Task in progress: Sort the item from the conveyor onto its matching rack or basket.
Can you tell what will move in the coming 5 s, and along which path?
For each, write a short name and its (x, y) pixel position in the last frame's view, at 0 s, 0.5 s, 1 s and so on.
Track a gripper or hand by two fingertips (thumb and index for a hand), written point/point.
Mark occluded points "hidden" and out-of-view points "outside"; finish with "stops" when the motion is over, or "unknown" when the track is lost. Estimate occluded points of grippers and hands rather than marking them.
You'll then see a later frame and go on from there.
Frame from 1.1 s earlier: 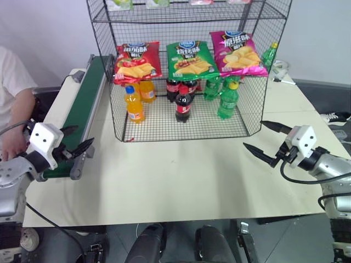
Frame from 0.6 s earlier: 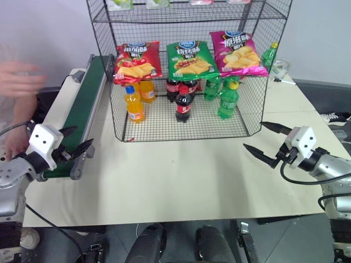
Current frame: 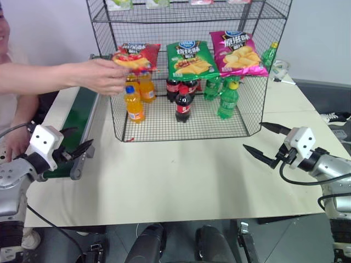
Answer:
red chip bag: (135, 58) (52, 53) (87, 37) (93, 66) (88, 73) (83, 82) (80, 91) (75, 103) (71, 115) (65, 129) (59, 144)
left gripper: (78, 128)/(94, 139) (79, 127)/(95, 138) (80, 130)/(96, 141) (80, 132)/(95, 143) (78, 134)/(94, 144) (69, 141)/(86, 152) (49, 158)/(67, 173) (32, 153)/(53, 174) (29, 160)/(50, 179) (27, 162)/(47, 181) (28, 162)/(47, 182)
right gripper: (259, 123)/(242, 144) (257, 121)/(241, 143) (254, 118)/(239, 140) (249, 119)/(235, 141) (236, 129)/(226, 153) (213, 140)/(210, 167) (198, 139)/(195, 166) (196, 138)/(194, 164) stops
hand on the left: (23, 152)/(9, 162) (22, 152)/(8, 162) (23, 154)/(9, 164) (23, 155)/(9, 165) (21, 155)/(6, 165) (16, 152)/(3, 162) (9, 145)/(0, 154) outside outside outside outside
hand on the right: (120, 65)/(131, 70) (33, 28)/(42, 26) (79, 42)/(83, 46) (68, 70)/(72, 73) (35, 86)/(39, 89) (23, 91)/(26, 96) (17, 94)/(20, 99) (16, 95)/(20, 100) (17, 95)/(20, 101) (17, 95)/(20, 101) (16, 99)/(19, 105)

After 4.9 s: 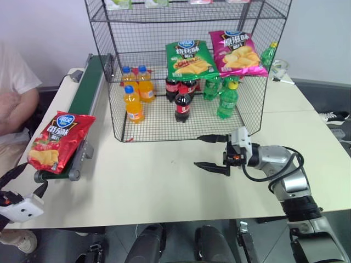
red chip bag: (60, 142) (54, 159) (53, 163) (60, 111) (93, 75) (121, 63) (131, 60) (139, 59) stops
left gripper: (28, 162)/(48, 181) (26, 163)/(45, 184) (45, 172)/(47, 178) (52, 109)/(54, 117) (81, 71)/(83, 79) (117, 61)/(120, 67) (131, 62)/(134, 67) (140, 65)/(143, 69) (136, 61)/(141, 67) (130, 54)/(145, 68) (120, 70)/(138, 87)
right gripper: (197, 138)/(194, 163) (199, 137)/(196, 162) (199, 136)/(196, 161) (211, 110)/(198, 133) (219, 97)/(198, 115) (219, 95)/(198, 112) (219, 95)/(197, 113) (219, 97)/(197, 115) (217, 97)/(195, 115) (216, 99)/(194, 117) (223, 104)/(202, 123)
hand on the right: (16, 95)/(20, 101) (9, 120)/(11, 127) (9, 119)/(11, 126) outside outside (9, 119)/(13, 125) (9, 120)/(12, 126) (10, 118)/(14, 124) (10, 118)/(14, 124) (9, 119)/(12, 125) (7, 121)/(10, 127)

